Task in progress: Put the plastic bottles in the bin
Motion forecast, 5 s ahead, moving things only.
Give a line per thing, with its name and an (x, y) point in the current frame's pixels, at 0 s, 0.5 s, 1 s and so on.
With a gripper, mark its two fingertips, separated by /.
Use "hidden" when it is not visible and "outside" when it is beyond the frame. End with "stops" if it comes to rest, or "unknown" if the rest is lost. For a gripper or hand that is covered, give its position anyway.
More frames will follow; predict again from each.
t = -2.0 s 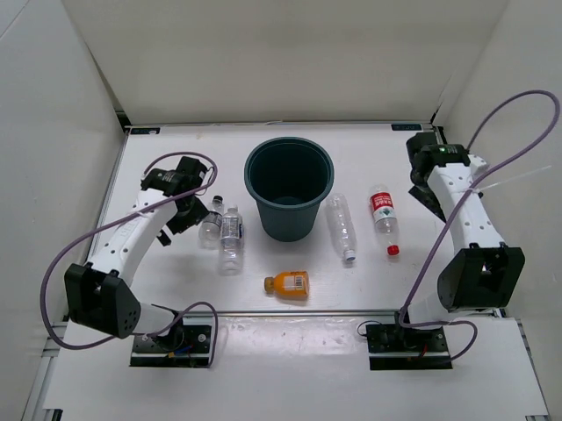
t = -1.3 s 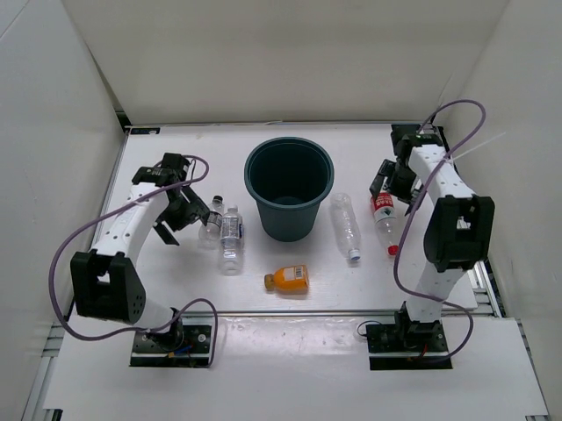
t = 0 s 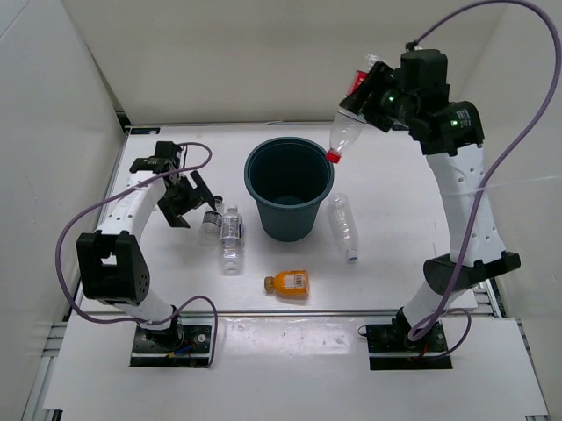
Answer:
clear bottle with red label: (353, 109) (275, 174) (278, 198) (297, 197) (299, 197) (286, 201) (279, 197) (291, 197) (293, 197) stops
small clear bottle with black cap: (212, 222) (212, 222) (209, 222) (206, 217) (231, 129) (290, 173) (293, 185) (293, 184) (293, 183) (295, 183) (300, 182)
clear unlabelled bottle: (343, 227) (346, 227) (343, 228) (344, 227) (346, 227) (343, 228) (346, 227) (350, 227) (355, 156) (295, 169) (271, 184)
robot's left gripper: (189, 225)/(214, 209) (195, 222)/(219, 207) (201, 226)/(221, 216) (194, 214)/(212, 205) (225, 116)/(245, 103) (271, 153)/(301, 146) (209, 159)/(241, 147) (195, 207)/(225, 193) (197, 226)/(223, 211) (212, 225)/(238, 212) (225, 242)/(250, 234)
robot's right gripper: (343, 103)/(361, 114) (290, 130)/(323, 132) (322, 116)/(359, 121) (317, 132)/(354, 136) (333, 145)/(367, 155) (357, 171)/(388, 187) (338, 213)/(365, 225) (342, 228)/(358, 233) (347, 132)/(366, 142) (280, 139)/(314, 139) (324, 119)/(365, 123)

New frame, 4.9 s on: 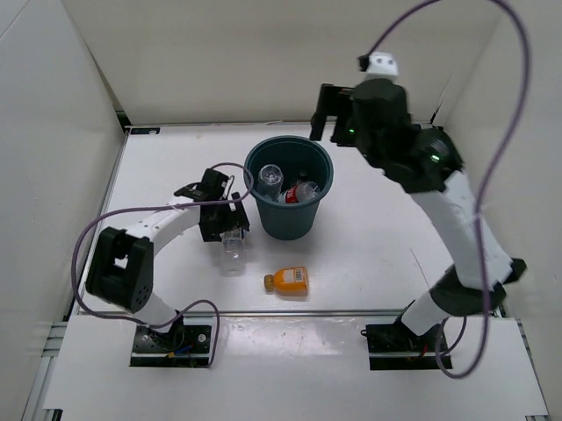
clear unlabelled bottle: (270, 183) (272, 189) (273, 191) (272, 191) (273, 191) (277, 193) (277, 193) (277, 193) hidden (278, 192) (274, 194)
clear bottle with blue label: (232, 239) (226, 199) (245, 152) (278, 149) (282, 165) (277, 168) (277, 168) (277, 168) (277, 168) (271, 168) (268, 173)
orange bottle: (287, 280) (287, 280) (287, 280) (287, 280) (287, 280) (287, 282) (289, 287) (286, 281) (279, 228) (295, 177) (301, 172)
robot's left gripper: (222, 239)/(247, 229) (221, 239)/(239, 234) (203, 120)/(223, 107) (279, 149)/(306, 148) (222, 123)/(259, 111) (167, 203)/(198, 185) (164, 223)/(195, 205) (161, 232)/(192, 215) (159, 239)/(189, 221) (164, 239)/(194, 222) (167, 237)/(197, 221)
robot's right gripper: (313, 119)/(354, 122) (331, 141)/(373, 142) (329, 151)/(370, 152) (352, 158)/(393, 163) (331, 205)/(366, 197) (288, 272)/(302, 241) (281, 295)/(288, 265) (288, 299)/(292, 280) (268, 250)/(284, 228) (293, 156)/(316, 148) (301, 156)/(336, 149)

